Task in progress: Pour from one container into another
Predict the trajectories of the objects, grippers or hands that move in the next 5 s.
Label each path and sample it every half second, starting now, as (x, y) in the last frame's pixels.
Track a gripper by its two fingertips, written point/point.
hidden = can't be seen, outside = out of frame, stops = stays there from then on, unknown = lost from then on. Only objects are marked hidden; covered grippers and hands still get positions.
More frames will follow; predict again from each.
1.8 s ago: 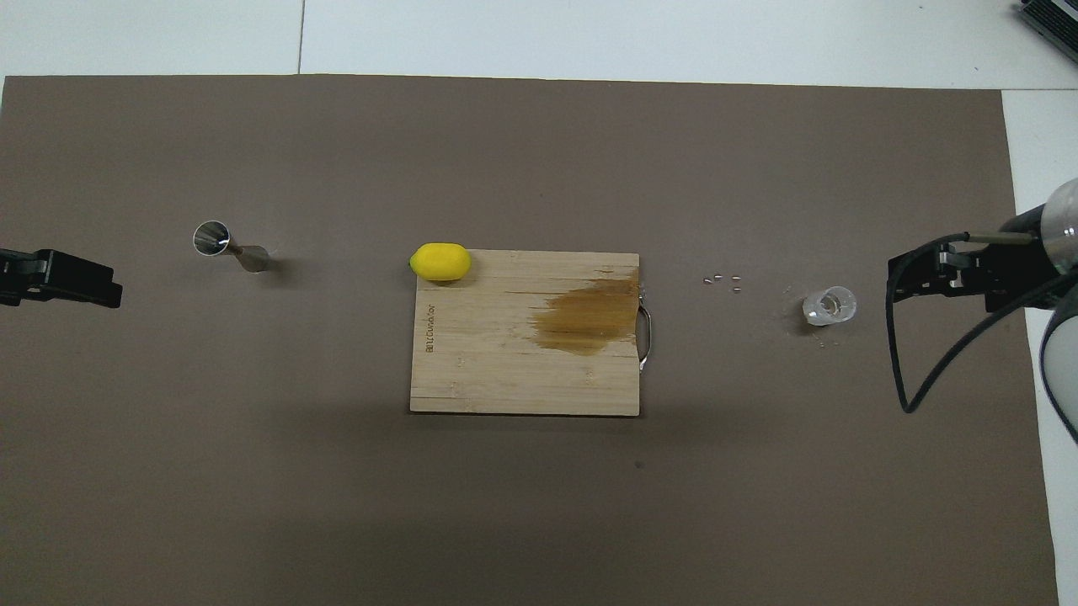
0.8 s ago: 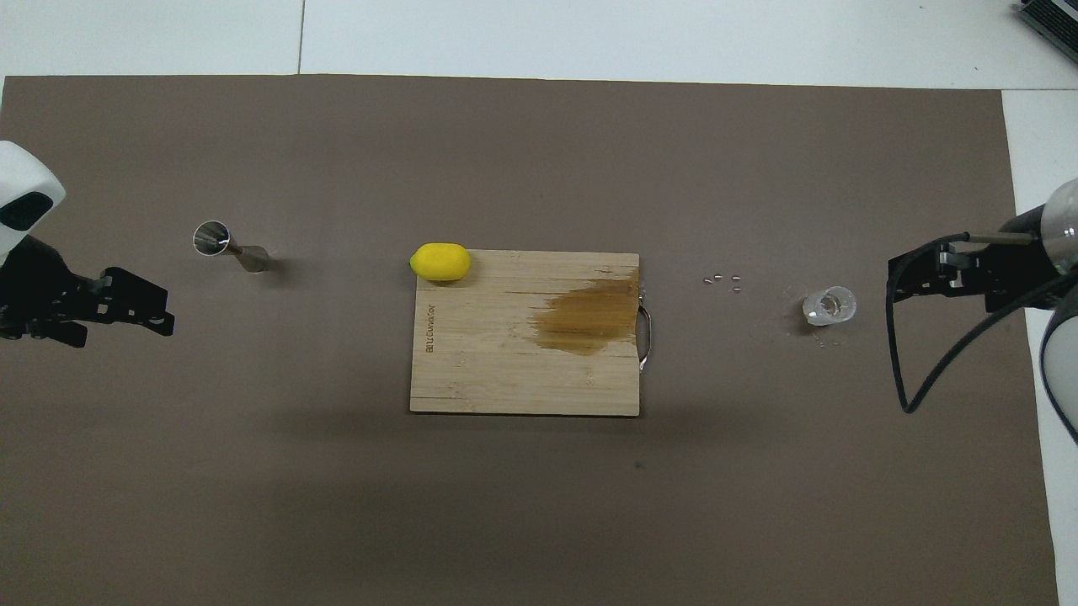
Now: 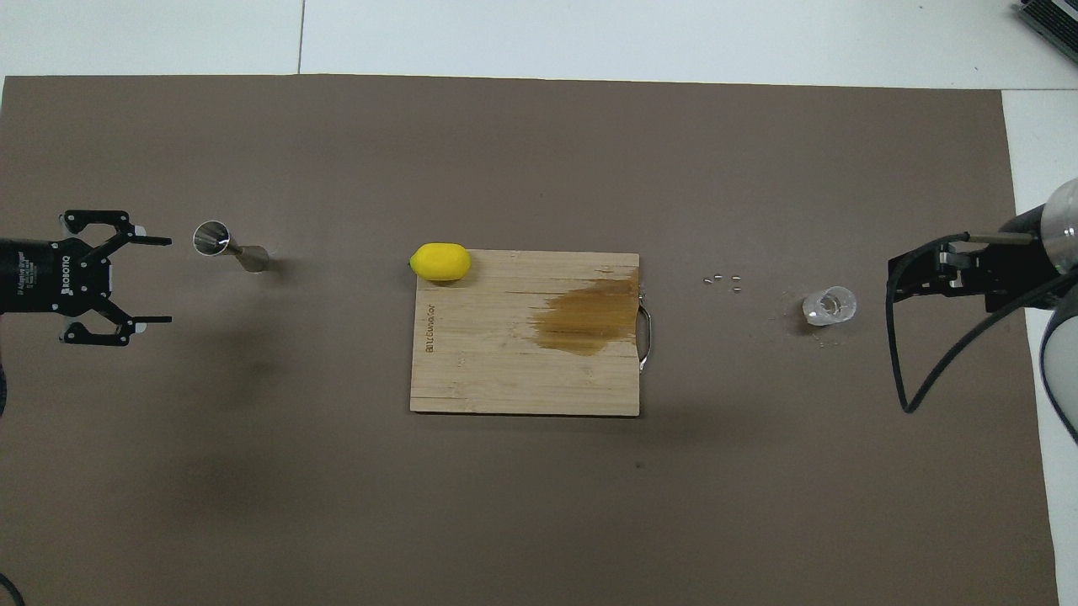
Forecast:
metal jigger: (231, 247) (231, 247) (231, 247) (231, 247) (231, 247) (231, 247) (231, 247) (250, 242) (354, 226) (462, 242) (549, 261)
robot's left gripper: (163, 243)/(165, 314) (145, 221)/(182, 276) (168, 225)/(210, 269) (182, 226)/(223, 261) (185, 222)/(225, 252) (188, 220)/(227, 247) (195, 220)/(227, 243) (224, 217)/(247, 237) (326, 188)/(348, 217) (477, 223)/(500, 253) (576, 242)/(596, 273)

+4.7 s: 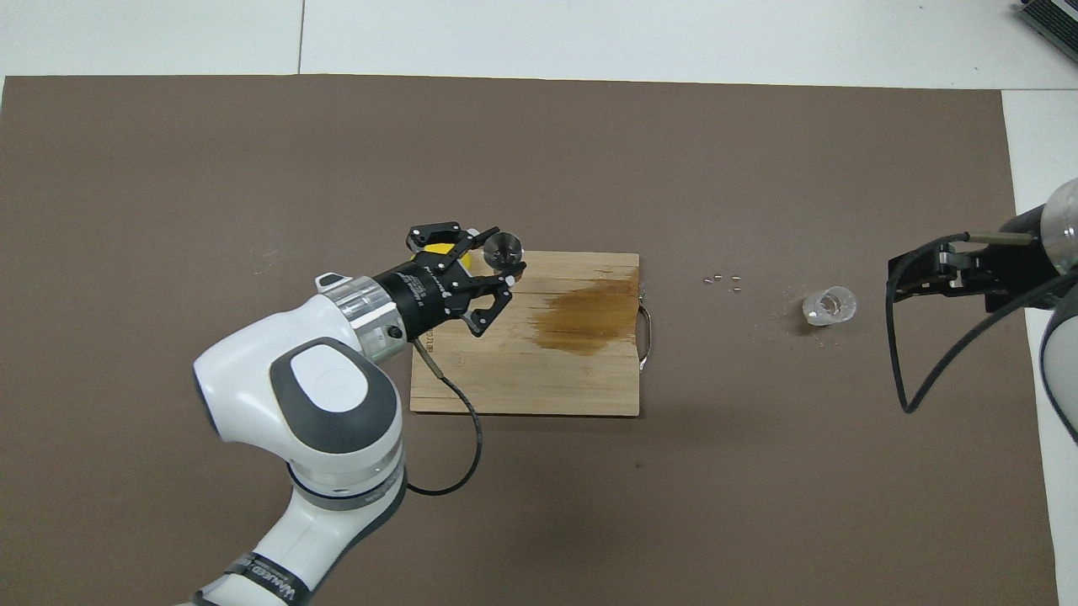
metal jigger: (504, 254) (573, 266) (597, 285) (607, 296) stops
small clear glass: (829, 306) (829, 306) (829, 306) (829, 306) (829, 306) (829, 306) (829, 306) (829, 307) (823, 304) (769, 296) (715, 285)
robot's left gripper: (526, 235)/(549, 265) (589, 251)/(609, 281) (609, 270)/(628, 301) (604, 272)/(623, 302) (601, 272)/(622, 307) (594, 265)/(628, 322) (557, 203)/(598, 268) (354, 89)/(398, 162) (110, 50)/(166, 128) (62, 102)/(68, 181) (59, 201)/(8, 256)
robot's right gripper: (987, 301)/(894, 291) (988, 303)/(895, 292) (983, 317)/(904, 270) (936, 320)/(905, 247) (873, 320)/(862, 257) (853, 325)/(847, 265) (835, 332)/(831, 275) (822, 334)/(819, 285) (815, 323)/(812, 292) (768, 312)/(762, 278) (718, 307)/(709, 273)

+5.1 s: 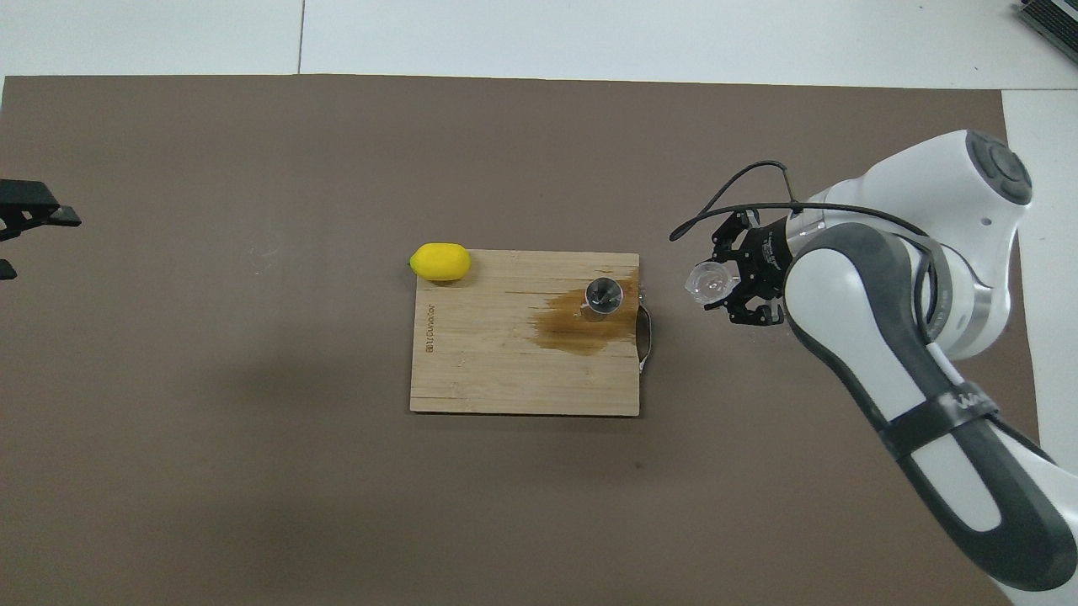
small clear glass: (707, 283) (661, 264) (636, 270) (627, 281) hidden hidden (617, 286) (623, 277) (659, 268) (724, 263) (769, 272)
robot's left gripper: (64, 216)/(5, 266) (102, 274)/(10, 288) (96, 288)/(0, 296) (135, 291)/(39, 293) (129, 291)/(33, 294) stops
robot's right gripper: (708, 304)/(700, 270) (665, 280)/(659, 244) (649, 285)/(639, 250) (645, 289)/(629, 256) (643, 287)/(623, 255) (641, 288)/(622, 256) (634, 294)/(619, 260) (637, 295)/(626, 260) (662, 287)/(654, 253) (722, 280)/(720, 246) (766, 293)/(764, 261)

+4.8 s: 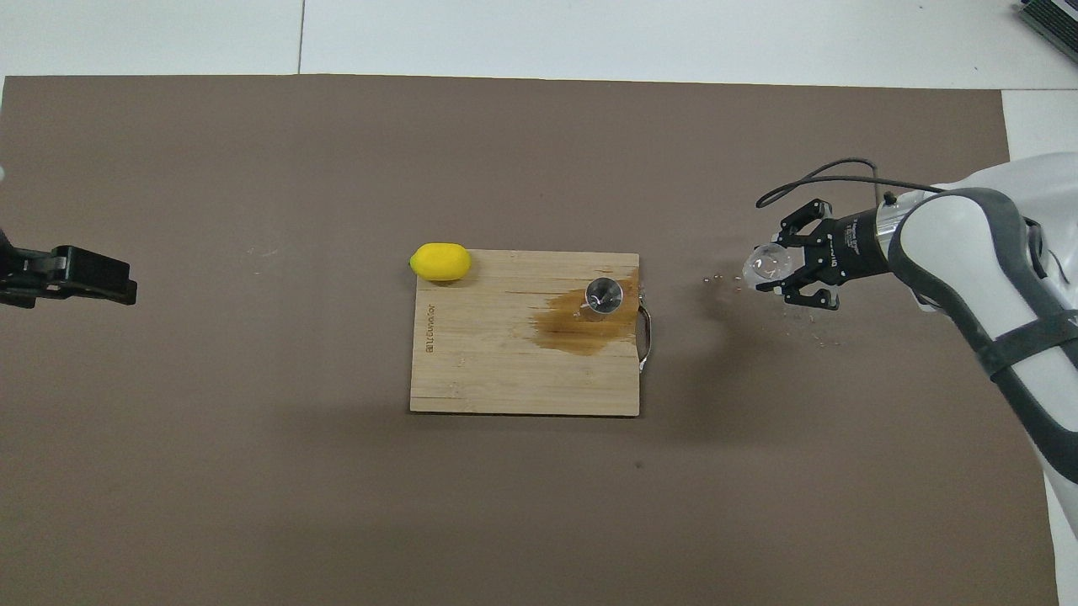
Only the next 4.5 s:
small clear glass: (766, 266) (773, 284) (767, 293) stops
robot's right gripper: (763, 288)/(761, 256) (759, 307)/(757, 277) (756, 317)/(752, 278) (786, 308)/(782, 248) (857, 314)/(830, 252) (871, 312)/(811, 272) (934, 279)/(850, 268) (1031, 279)/(935, 264) (1013, 307)/(920, 294) (994, 303)/(901, 293)

